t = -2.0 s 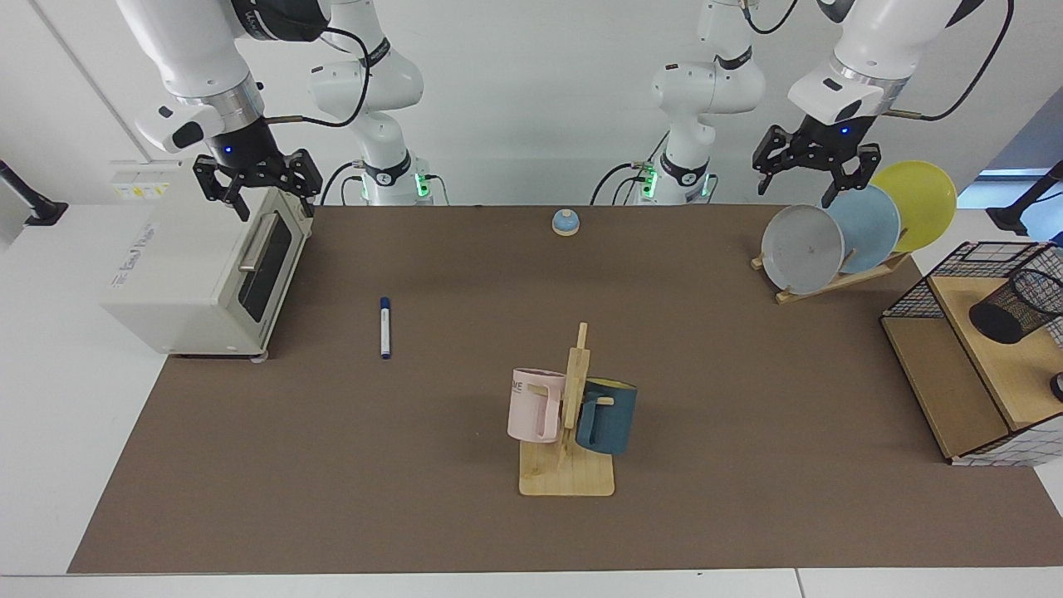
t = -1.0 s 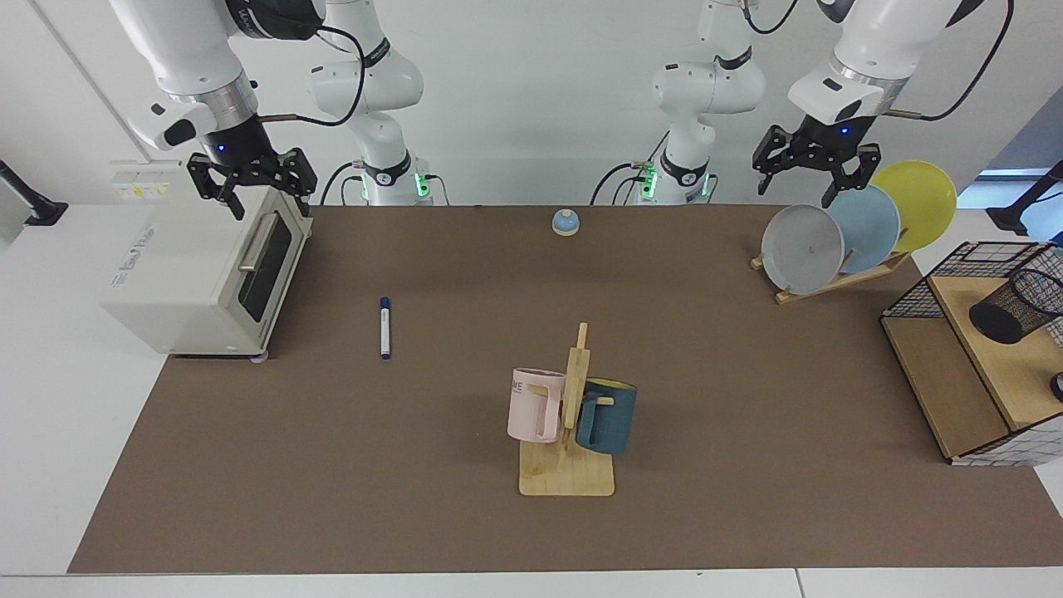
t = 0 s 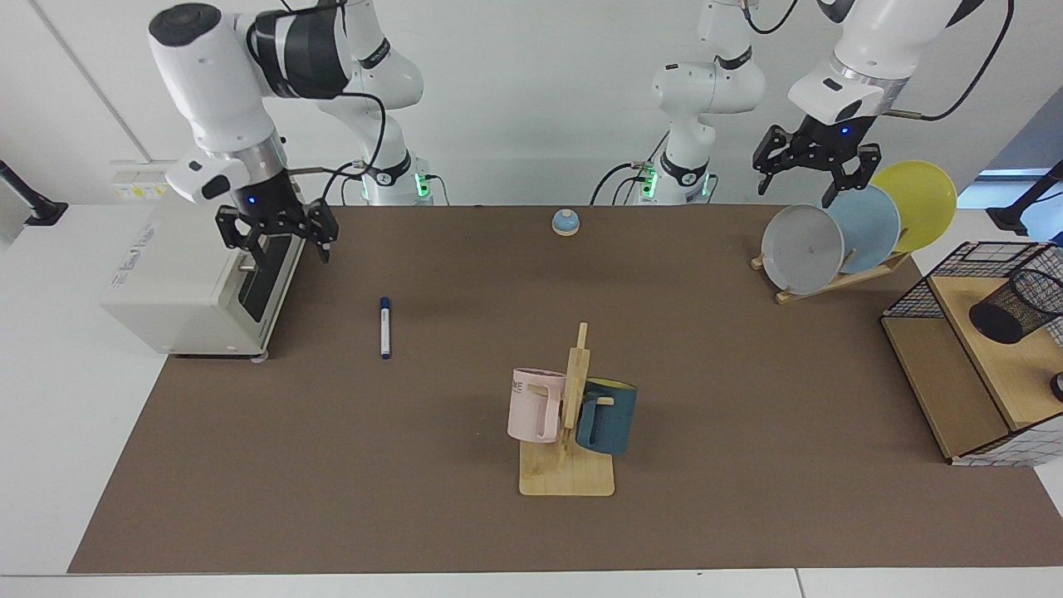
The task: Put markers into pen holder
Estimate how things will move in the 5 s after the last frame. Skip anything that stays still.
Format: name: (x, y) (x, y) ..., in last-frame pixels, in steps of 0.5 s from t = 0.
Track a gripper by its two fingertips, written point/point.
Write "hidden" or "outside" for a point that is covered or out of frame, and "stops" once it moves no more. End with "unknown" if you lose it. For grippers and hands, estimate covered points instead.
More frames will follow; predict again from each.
white marker with blue cap: (385, 327) (385, 327) (385, 327) (385, 327) (384, 328) (388, 335) (416, 340) (486, 328) (557, 299) (611, 269) (629, 251)
robot's left gripper: (763, 191)/(822, 203) (776, 193)/(836, 203) (775, 203)/(836, 220) (756, 221)/(804, 251) (755, 237)/(797, 271) (741, 234)/(774, 273) (712, 225)/(735, 267) (678, 202)/(692, 247) (669, 186)/(681, 230) (644, 180)/(660, 223) (646, 199)/(672, 239)
robot's right gripper: (265, 264)/(324, 259) (327, 363)/(379, 356) (350, 355)/(395, 349) (362, 351)/(404, 347) (379, 351)/(387, 351) (373, 356)/(381, 356) (399, 364)/(406, 368) (481, 351)/(488, 355) (547, 319)/(554, 323) (593, 289)/(600, 293) (606, 273)/(613, 276)

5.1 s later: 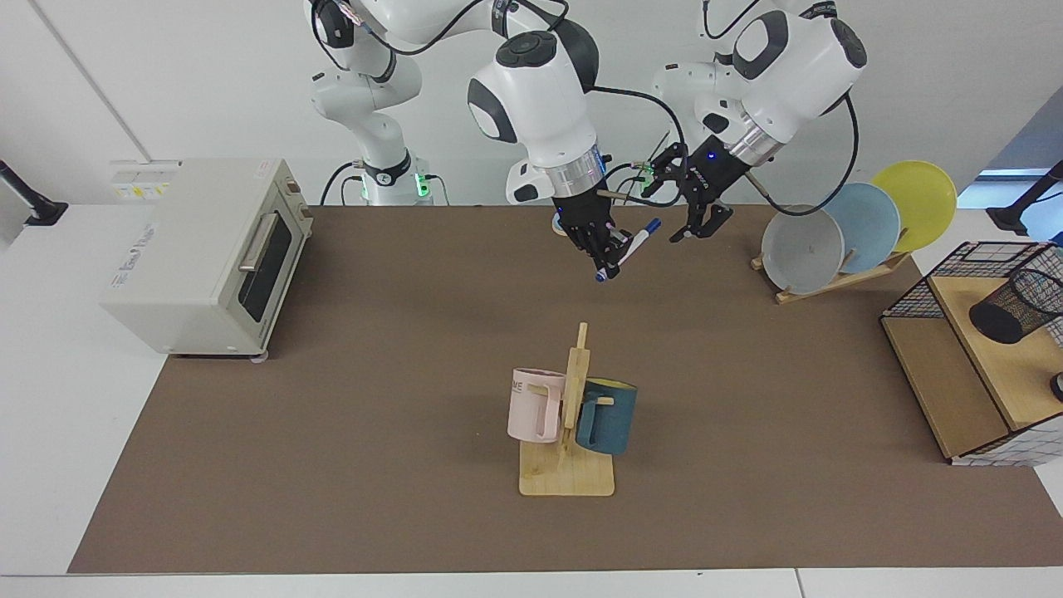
white marker with blue cap: (630, 249) (639, 224) (633, 224) (633, 223) (633, 223) (633, 223) (633, 223) (657, 223) (699, 221) (773, 229) (958, 218)
robot's left gripper: (648, 201)/(676, 242) (641, 205)/(670, 243) (638, 211)/(650, 228) (642, 214)/(646, 221) (642, 214)/(647, 221) (642, 214)/(647, 220) (648, 214)/(652, 220) (661, 213)/(666, 220) (755, 207)/(761, 212) (926, 198)/(933, 203) (1043, 182)/(1052, 187)
robot's right gripper: (607, 271)/(615, 275) (614, 243)/(622, 246) (611, 246)/(618, 249) (611, 244)/(619, 247) (611, 244)/(619, 247) (612, 244)/(619, 247) (605, 240)/(622, 247) (590, 227)/(630, 244) (509, 255)/(551, 274) (334, 303)/(385, 315) (263, 311)/(319, 317)

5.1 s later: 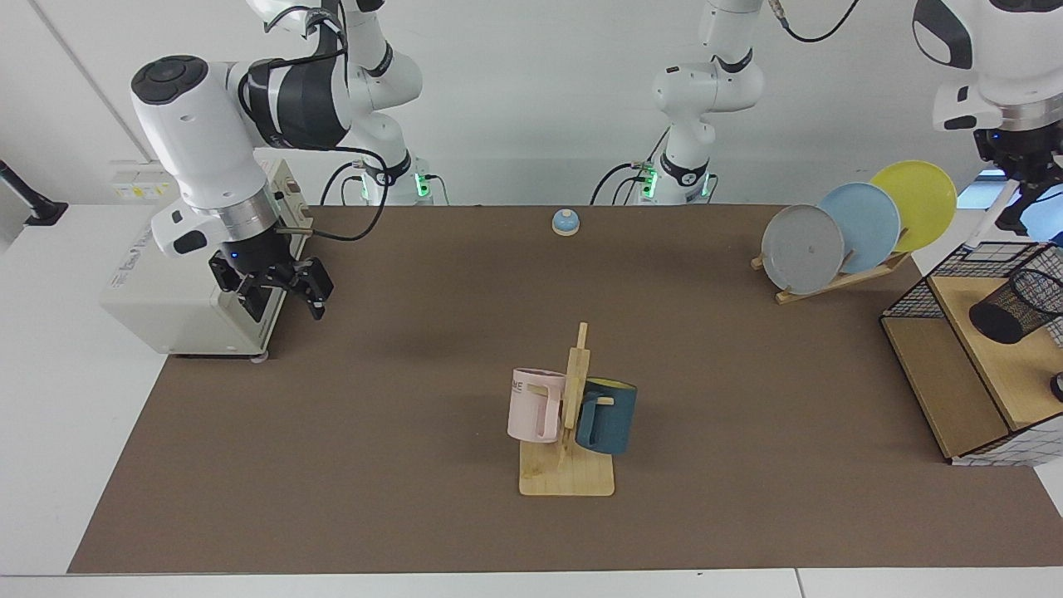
white marker with blue cap: (992, 216) hidden hidden hidden (1051, 275) (1033, 281) (1030, 293) (1029, 303) stops
robot's left gripper: outside outside outside outside outside outside (1017, 250)/(1050, 292) (828, 274)/(865, 313) (711, 269)/(766, 291) (705, 273)/(764, 276) (724, 243)/(785, 244)
robot's right gripper: (265, 311)/(322, 317) (252, 234)/(309, 238) (182, 191)/(244, 190) (192, 191)/(257, 190) (190, 191)/(255, 190) (190, 192)/(254, 191) (192, 192)/(256, 191) (197, 195)/(261, 194) stops

